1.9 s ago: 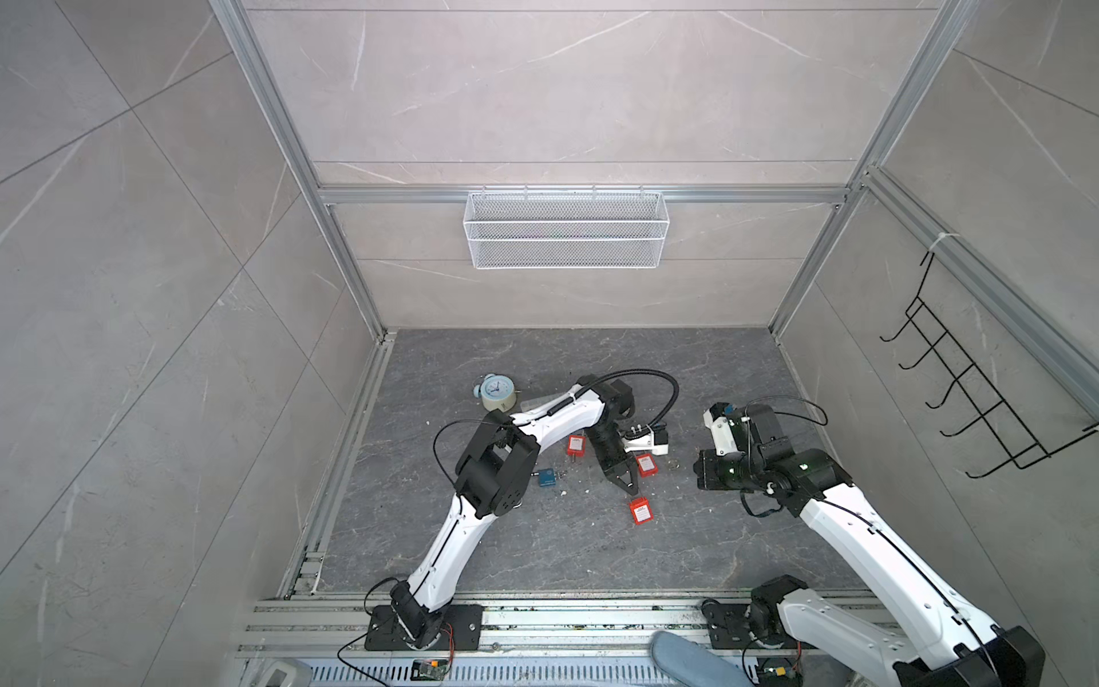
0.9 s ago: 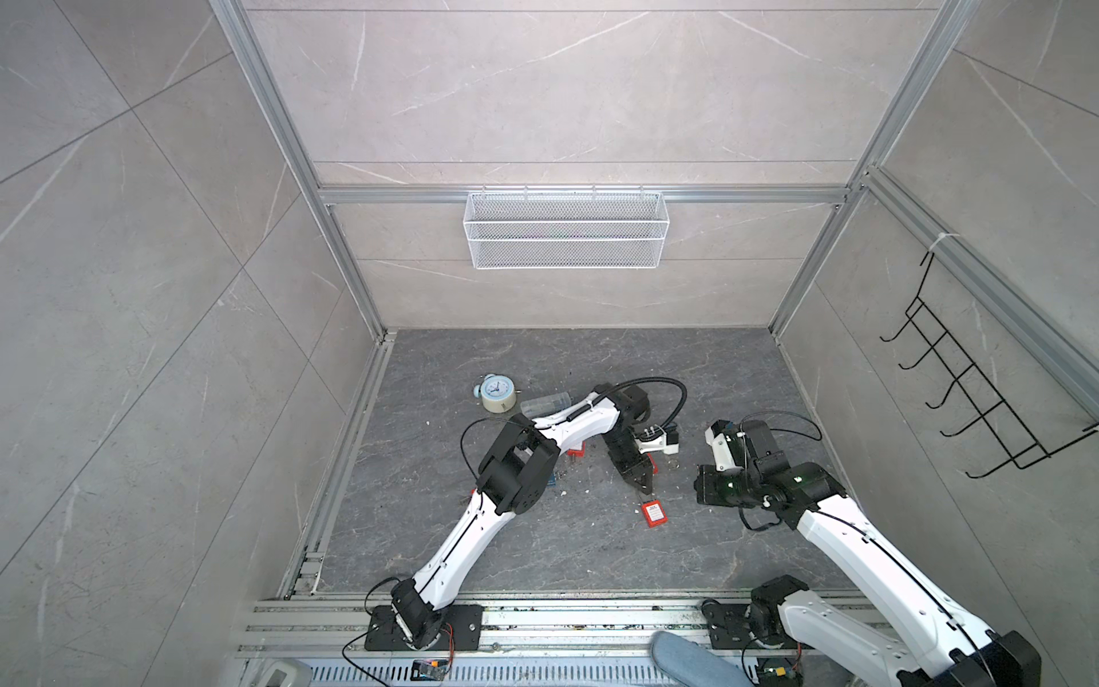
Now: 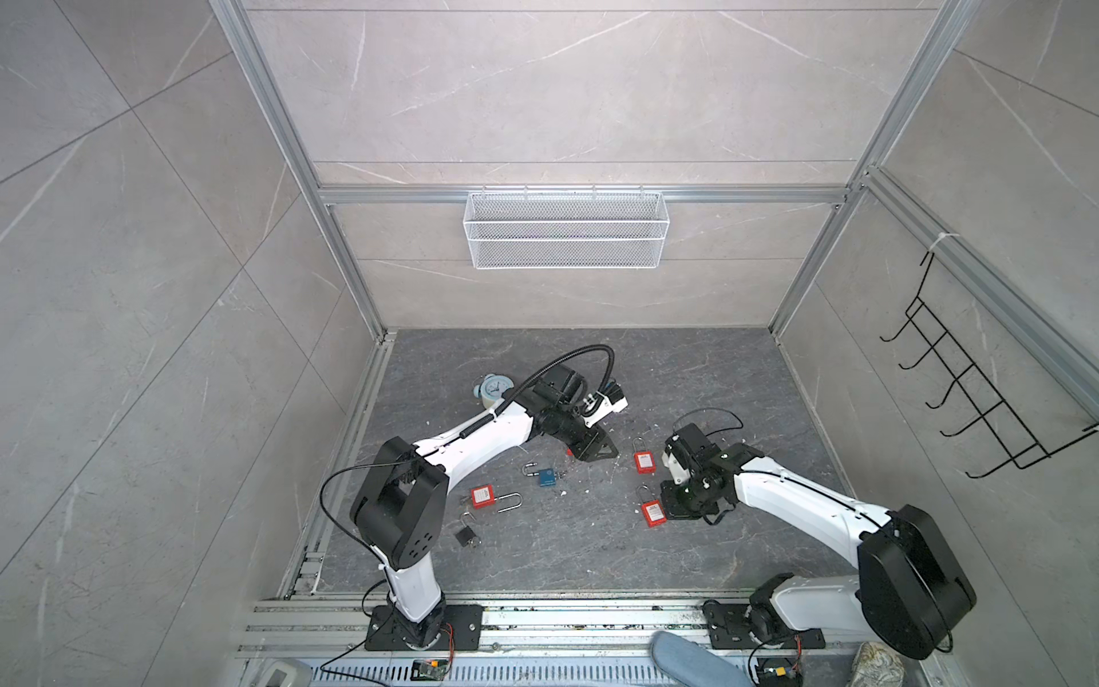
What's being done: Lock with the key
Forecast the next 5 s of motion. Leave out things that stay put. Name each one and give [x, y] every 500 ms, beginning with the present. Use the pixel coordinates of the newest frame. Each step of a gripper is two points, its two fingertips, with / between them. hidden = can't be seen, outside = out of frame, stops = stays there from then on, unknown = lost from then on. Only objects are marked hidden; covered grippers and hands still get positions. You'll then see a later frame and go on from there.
red padlock: [575, 445] hidden [575, 445] [575, 445] hidden [575, 445] hidden hidden [599, 460] [598, 480] [598, 484]
left gripper: [613, 457]/[618, 452] [606, 464]/[611, 459] [580, 458]/[586, 451] [534, 468]/[541, 458] [514, 477]/[522, 470] [509, 481]/[516, 474] [508, 481]/[515, 474] [508, 481]/[517, 473] [518, 485]/[528, 475] [553, 481]/[558, 473] [567, 477]/[570, 471]
right gripper: [665, 517]/[661, 500] [661, 515]/[658, 498] [665, 497]/[662, 477] [611, 475]/[609, 452] [569, 458]/[568, 436] [560, 452]/[560, 434] [560, 453]/[561, 436] [590, 458]/[583, 443] [600, 468]/[601, 456] [600, 488]/[602, 476] [599, 493]/[601, 481]

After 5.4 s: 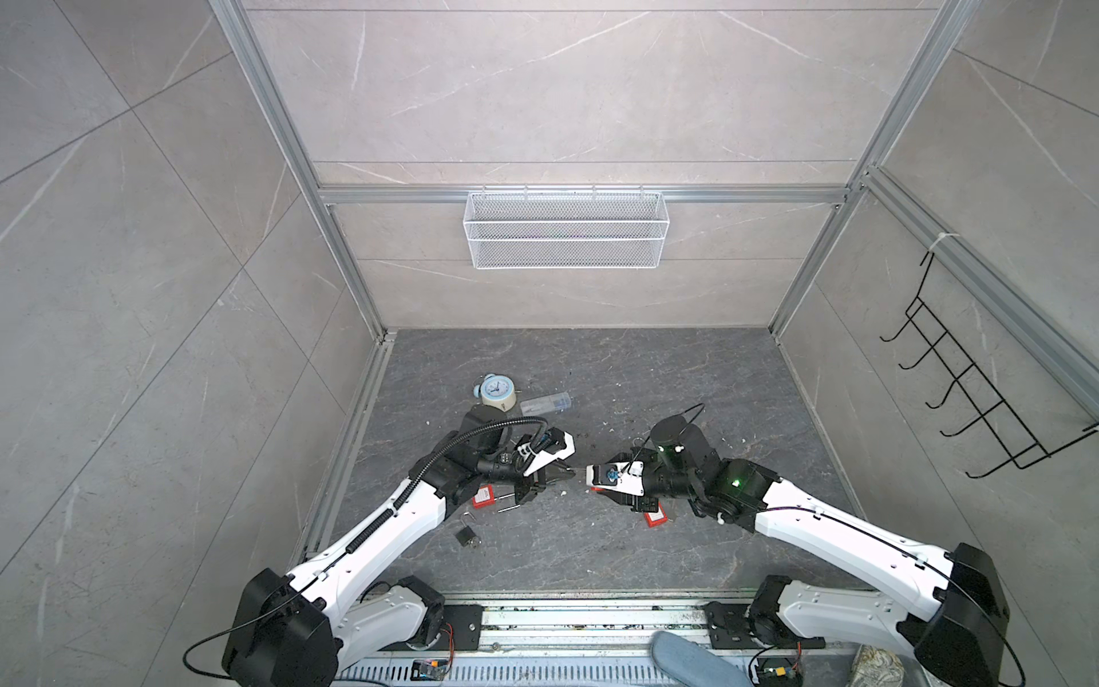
red padlock: [598, 484] [609, 489] [611, 498] [616, 501] [616, 500] [623, 493] [625, 486] stops
left gripper: [572, 476]/[575, 469] [578, 482]/[580, 477] [583, 495]/[585, 490] [590, 501]/[592, 496] [602, 500]/[604, 495] [611, 495]/[612, 490] [608, 489]/[609, 483] stops
right gripper: [599, 493]/[601, 481] [611, 496]/[612, 486] [618, 506]/[619, 494] [621, 508]/[623, 496] [622, 507]/[623, 495] [620, 503]/[625, 490] [633, 494]/[636, 482] [646, 486]/[646, 476] stops

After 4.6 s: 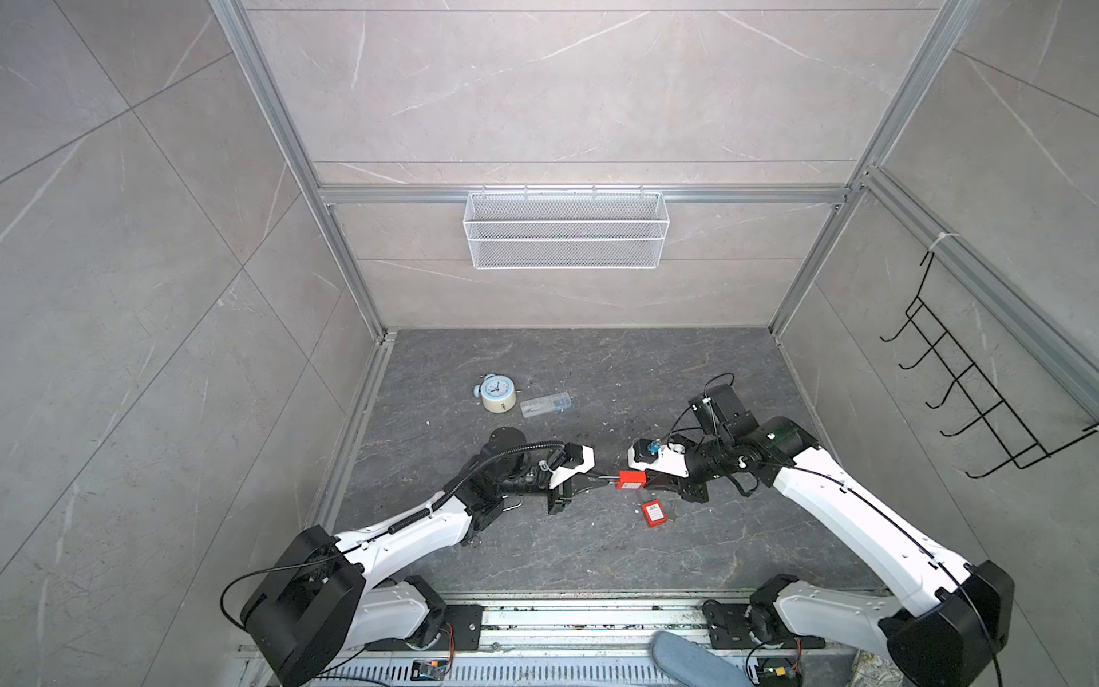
red padlock: [629, 479] [630, 479] [630, 484] [603, 472] [606, 465] [606, 476] [608, 474] [605, 481] stops
left gripper: [610, 483]/[610, 476] [610, 484]/[610, 477] [610, 488]/[610, 481] [584, 476]/[584, 469] [589, 462]/[592, 455] [595, 467]/[600, 463] [599, 464]/[604, 461] [597, 462]/[603, 459] [590, 446]/[599, 439] [563, 459]/[572, 450] [538, 478]/[547, 468]
right gripper: [644, 486]/[646, 476] [644, 488]/[644, 477] [644, 489]/[644, 479] [647, 491]/[647, 481] [671, 467]/[666, 457] [683, 459]/[676, 445] [682, 460]/[675, 446] [678, 463]/[671, 448] [666, 477]/[657, 461] [635, 489]/[627, 469] [625, 490]/[616, 470]

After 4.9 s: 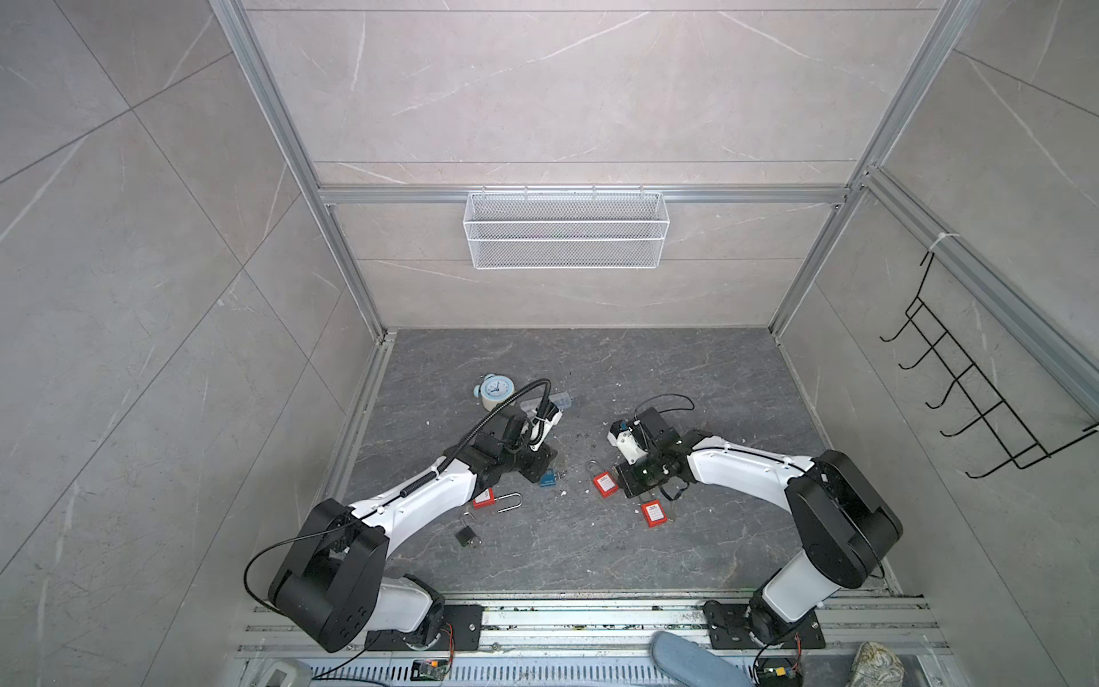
blue padlock: [548, 477] [548, 477] [548, 477] [548, 477] [548, 477] [548, 477] [554, 471] [569, 462] [582, 471] [588, 476] [591, 478]
left gripper: [541, 476]/[549, 465] [527, 489]/[536, 479] [524, 495]/[532, 486] [503, 485]/[513, 481] [487, 480]/[497, 478] [481, 481]/[492, 480] [487, 491]/[497, 486] [507, 502]/[516, 493] [545, 489]/[551, 481] [567, 477]/[570, 471] [572, 476]/[575, 471]
right gripper: [625, 491]/[616, 471] [623, 486]/[616, 469] [625, 462]/[615, 443] [582, 477]/[579, 461] [551, 488]/[552, 472] [546, 488]/[547, 471] [552, 480]/[554, 465] [571, 470]/[573, 457] [583, 479]/[585, 466] [590, 483]/[592, 471] [593, 484]/[595, 472]

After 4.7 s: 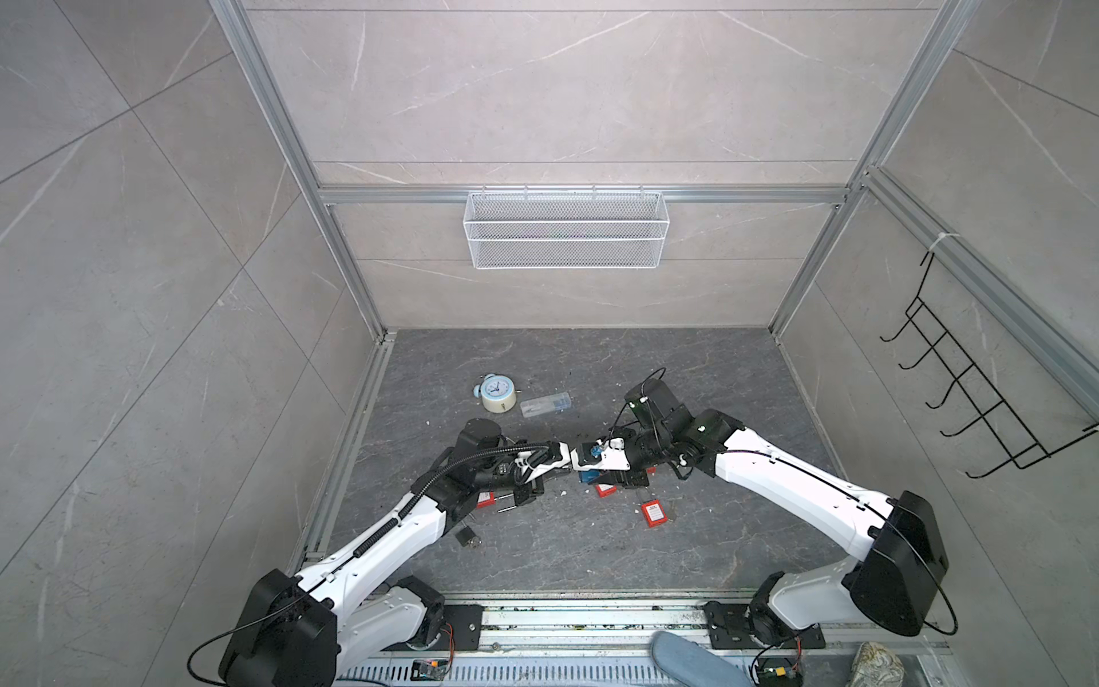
blue padlock: [589, 476] [592, 478] [594, 481] [598, 484] [604, 486] stops
left gripper: [568, 474]/[572, 469] [573, 477]/[576, 472] [578, 481]/[580, 476] [583, 485]/[585, 479] [590, 489]/[592, 484] [594, 488]/[596, 483] [592, 487]/[594, 481] [588, 489]/[589, 482] [589, 486]/[591, 481] stops
right gripper: [591, 483]/[592, 471] [594, 485]/[596, 473] [597, 488]/[599, 476] [601, 490]/[603, 478] [606, 493]/[607, 481] stops

